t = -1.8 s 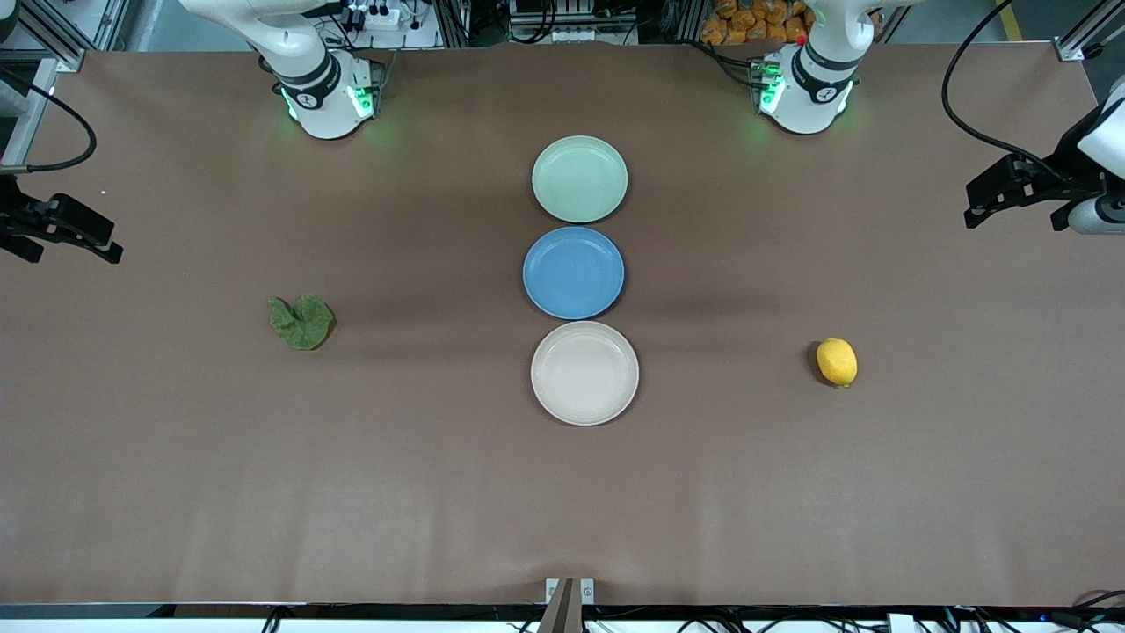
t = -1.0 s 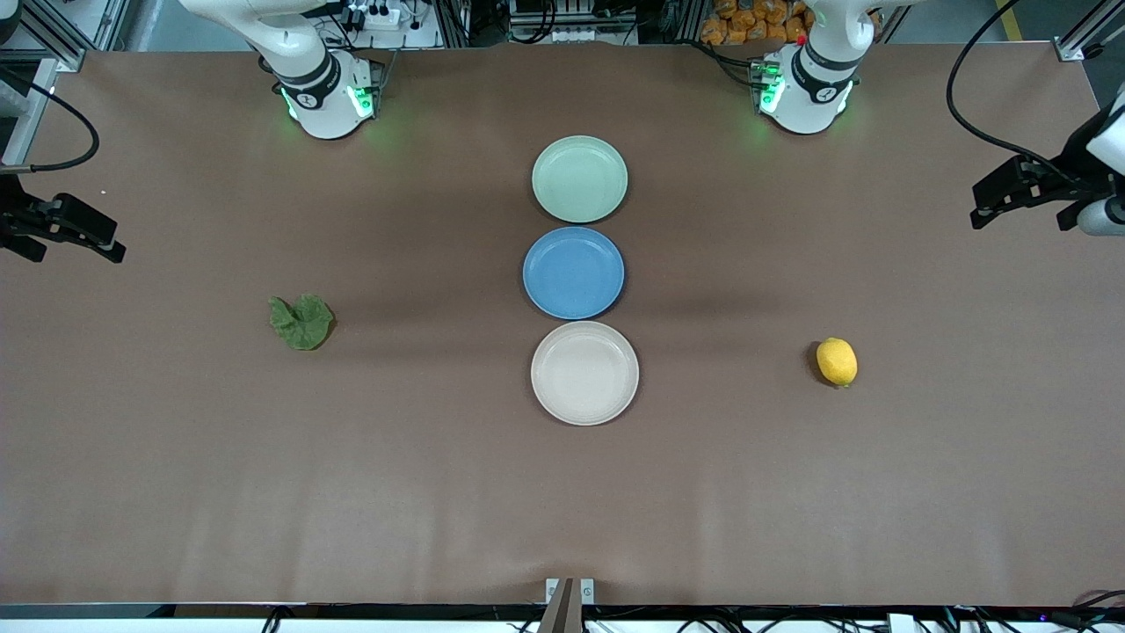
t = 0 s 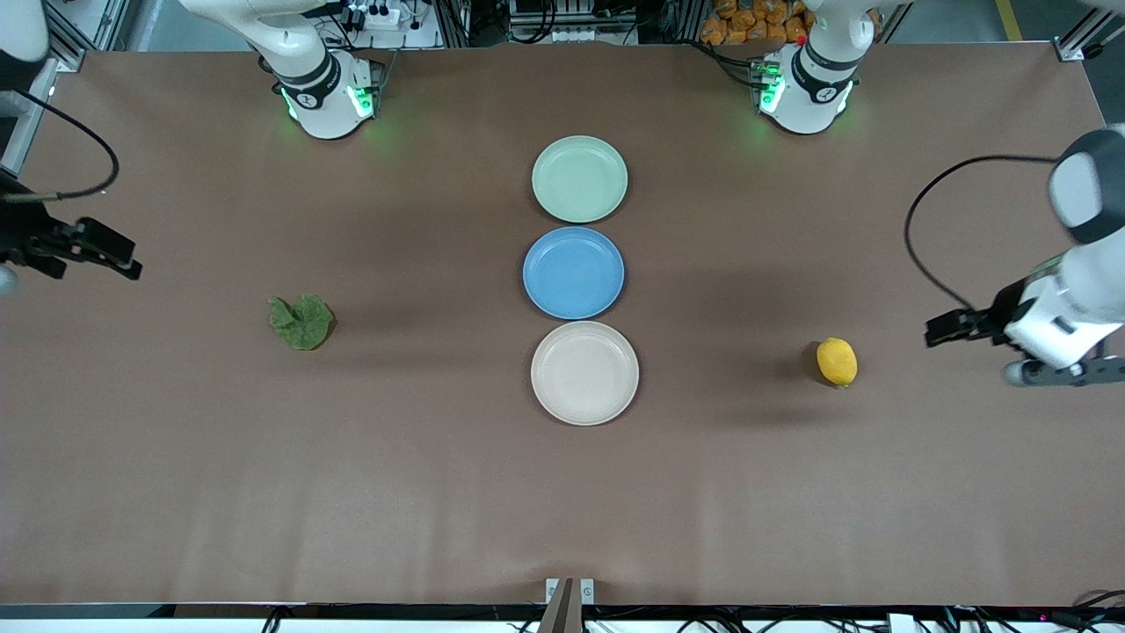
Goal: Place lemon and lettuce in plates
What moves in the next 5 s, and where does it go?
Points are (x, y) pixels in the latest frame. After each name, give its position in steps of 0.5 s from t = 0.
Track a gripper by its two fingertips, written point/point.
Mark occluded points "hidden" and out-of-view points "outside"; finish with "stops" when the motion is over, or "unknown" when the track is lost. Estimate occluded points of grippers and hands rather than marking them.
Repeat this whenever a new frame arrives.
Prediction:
yellow lemon: (837, 362) (837, 362) (837, 362) (837, 362) (837, 362) (837, 362) (840, 363) (842, 364) (847, 366) (853, 370) (794, 374)
robot's left gripper: (930, 342)/(990, 339) (884, 353)/(936, 351) (845, 353)/(894, 353) (834, 355)/(880, 354) (829, 356)/(874, 355) (828, 355)/(873, 356) (824, 355)/(867, 356) (827, 359)/(865, 359) (831, 360)/(861, 360) (842, 366)/(875, 364) (779, 370)/(814, 366)
robot's right gripper: (66, 273)/(136, 274) (118, 303)/(179, 303) (167, 330)/(219, 331) (212, 334)/(260, 335) (248, 343)/(294, 344) (259, 338)/(303, 340) (271, 329)/(313, 332) (292, 333)/(315, 334) (306, 334)/(307, 334) (300, 334)/(302, 334) (298, 340)/(299, 340)

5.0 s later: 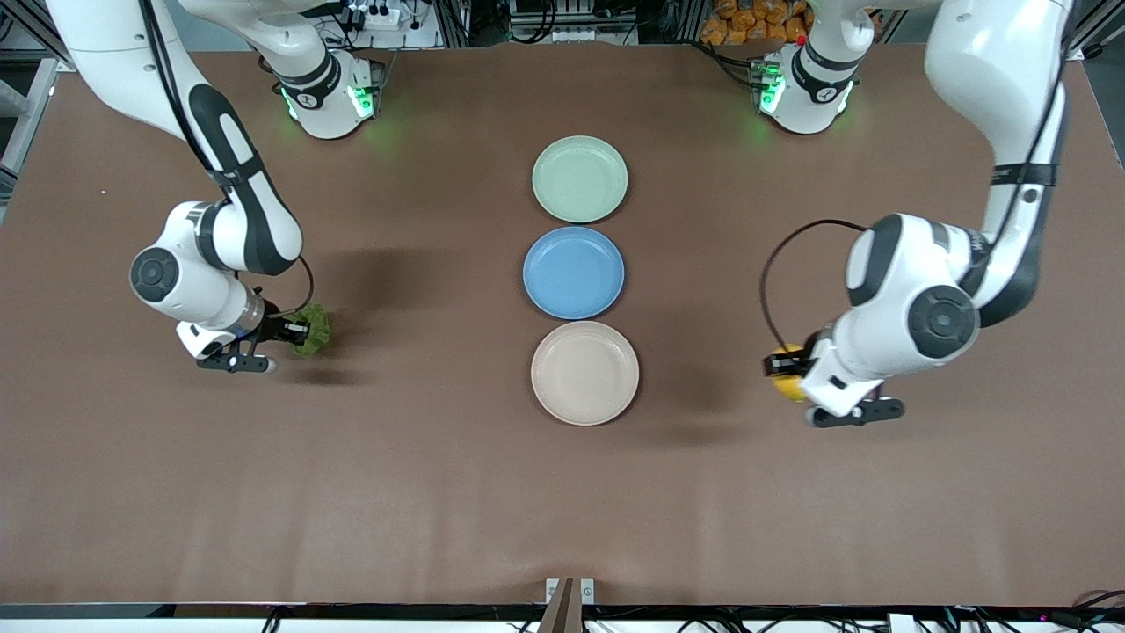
yellow lemon: (791, 375) (689, 385) (604, 392) (590, 382) (591, 372) stops
green lettuce leaf: (304, 329) (283, 326) (264, 315) (268, 286) (316, 268) (384, 251) (467, 201) (551, 143) (570, 139) (577, 162) (579, 172)
robot's left gripper: (776, 370)/(812, 366) (654, 389)/(686, 381) (587, 392)/(616, 384) (572, 382)/(601, 375) (571, 373)/(600, 365) (581, 374)/(619, 361) (587, 381)/(630, 366) (695, 389)/(746, 369) (835, 356)/(894, 337) (886, 304)/(950, 283) (847, 241)/(919, 237)
robot's right gripper: (298, 340)/(299, 340) (285, 346)/(287, 346) (259, 329)/(260, 329) (249, 299)/(250, 299) (321, 280)/(323, 280) (373, 265)/(375, 266) (451, 228)/(453, 229) (540, 163)/(542, 163) (565, 141)/(566, 141) (573, 168)/(574, 168) (575, 174)/(576, 174)

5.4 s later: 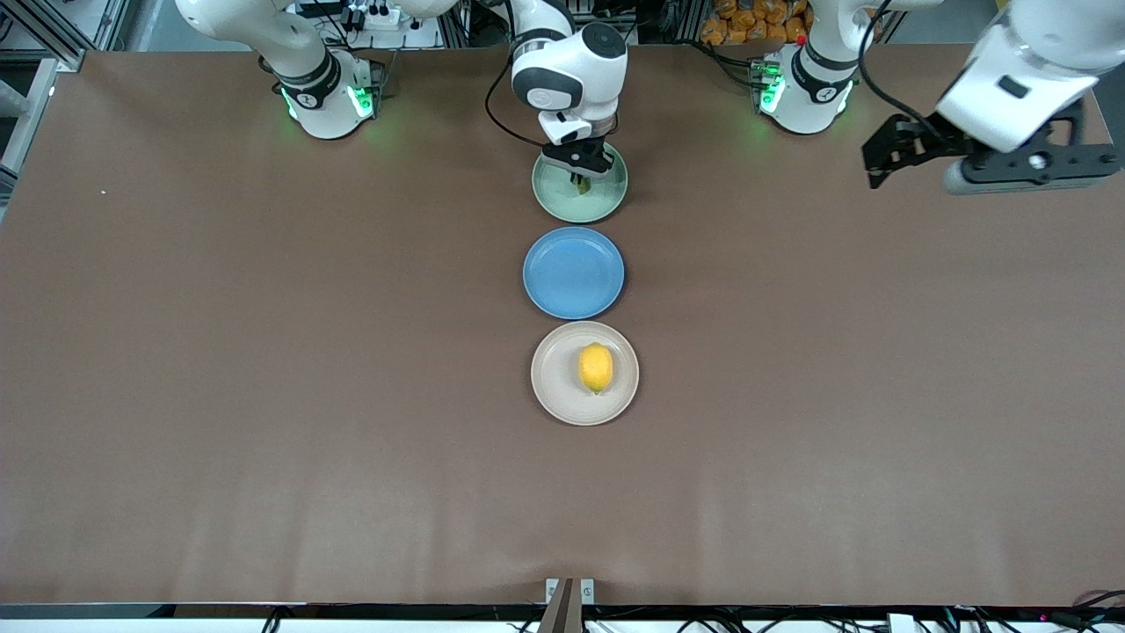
robot's left gripper: (874, 185)/(952, 180) (911, 244)/(985, 235) (941, 238)/(1019, 231) (950, 240)/(1026, 232) (958, 242)/(1035, 234) (945, 246)/(1022, 240) (928, 243)/(1005, 240) (925, 243)/(1002, 240) (913, 241)/(990, 240) (922, 243)/(999, 240) (923, 243)/(1000, 240)
robot's right gripper: (573, 180)/(579, 181) (564, 177)/(596, 187) (555, 189)/(597, 202) (507, 191)/(556, 201) (425, 244)/(480, 250) (312, 300)/(372, 303) (194, 316)/(262, 312) (77, 285)/(156, 279) outside/(86, 234) (1, 240)/(84, 238) (14, 245)/(95, 242)

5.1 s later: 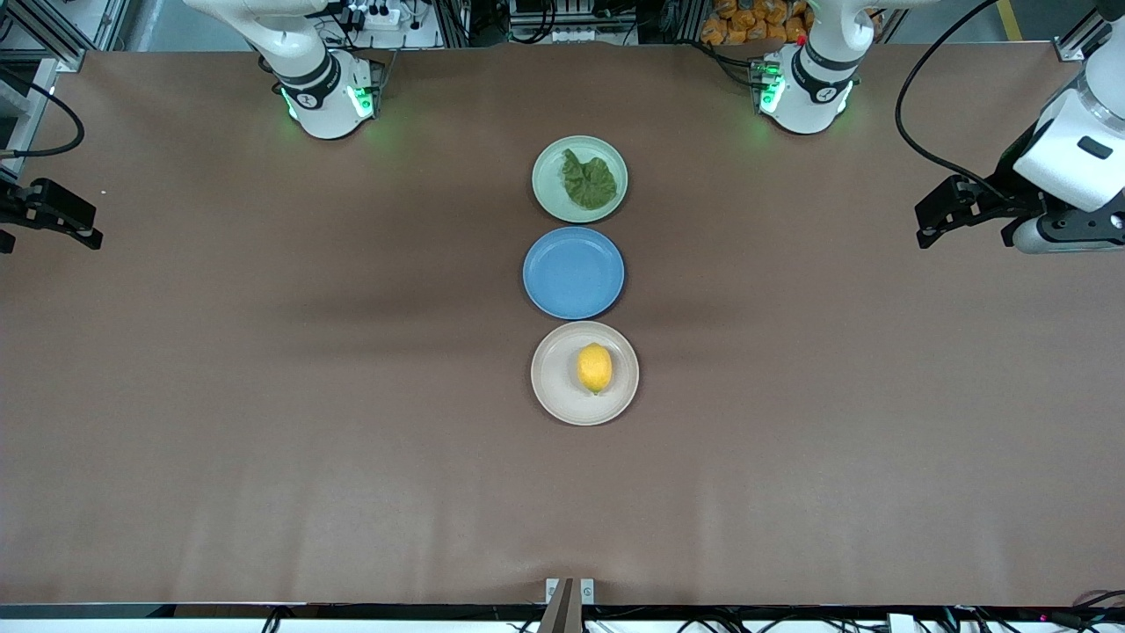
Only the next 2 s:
robot's left gripper: (923, 243)/(1000, 240) (936, 243)/(1012, 239) (935, 239)/(1011, 235) (939, 239)/(1016, 235) (946, 240)/(1023, 235)

